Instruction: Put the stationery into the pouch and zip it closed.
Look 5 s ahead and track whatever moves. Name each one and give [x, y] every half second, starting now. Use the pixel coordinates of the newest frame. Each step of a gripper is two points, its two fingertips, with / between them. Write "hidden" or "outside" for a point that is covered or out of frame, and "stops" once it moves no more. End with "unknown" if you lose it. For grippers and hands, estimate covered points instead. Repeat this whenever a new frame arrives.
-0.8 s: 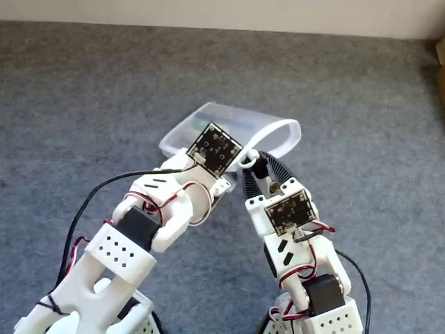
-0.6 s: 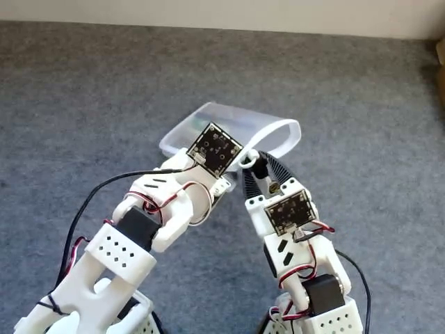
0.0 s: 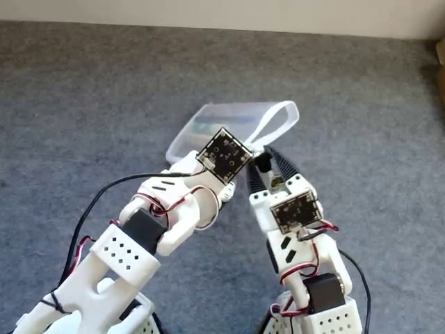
translucent zipper pouch: [225, 137] [226, 137] [220, 140] [211, 149] [202, 157] [193, 166] [246, 183] [245, 184] [206, 187] [199, 189] [200, 189]
green and white glue stick: [209, 129] [209, 131] [202, 138] [193, 146] [184, 154] [175, 161] [213, 168] [213, 172] [173, 171] [167, 171] [168, 172]
blue pen: [224, 120] [225, 122] [218, 127] [209, 136] [201, 144] [192, 152] [234, 159] [234, 166] [194, 169] [188, 172] [189, 173]
cream and light blue pen: [214, 141] [214, 143] [207, 148] [198, 156] [188, 164] [179, 172] [234, 184] [229, 196] [185, 196] [178, 198] [178, 198]
slim beige pen: hidden hidden hidden hidden hidden [172, 182] [228, 207] [228, 208] [183, 209] [176, 209] [177, 209]
left gripper: [230, 164]/[234, 168] [230, 164]/[234, 167] [224, 159]/[228, 163] [208, 169]/[214, 173] [193, 179]/[199, 184] [177, 189]/[185, 195] [131, 184]/[136, 185] [133, 186]/[138, 187] stops
right gripper: [254, 151]/[265, 146] [265, 142]/[277, 138] [261, 142]/[273, 137] [266, 141]/[278, 136] [272, 140]/[284, 136] [277, 139]/[289, 135] [332, 155]/[342, 152] [330, 157]/[341, 154] [277, 174]/[287, 170] [265, 187]/[287, 182] [265, 195]/[291, 187]

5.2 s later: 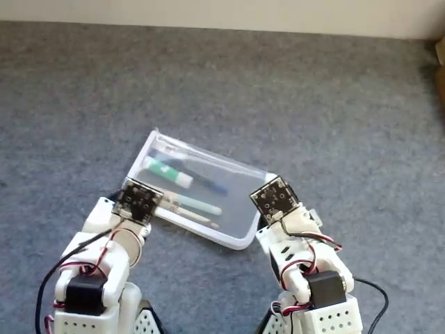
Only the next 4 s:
left gripper: [130, 189]/[136, 191] [128, 196]/[134, 197] [134, 202]/[139, 203] [136, 210]/[141, 211] [127, 218]/[132, 220] stops
right gripper: [265, 196]/[290, 187] [275, 207]/[298, 200] [274, 218]/[296, 211] [272, 223]/[295, 216] [282, 223]/[304, 219] [289, 223]/[311, 221] stops

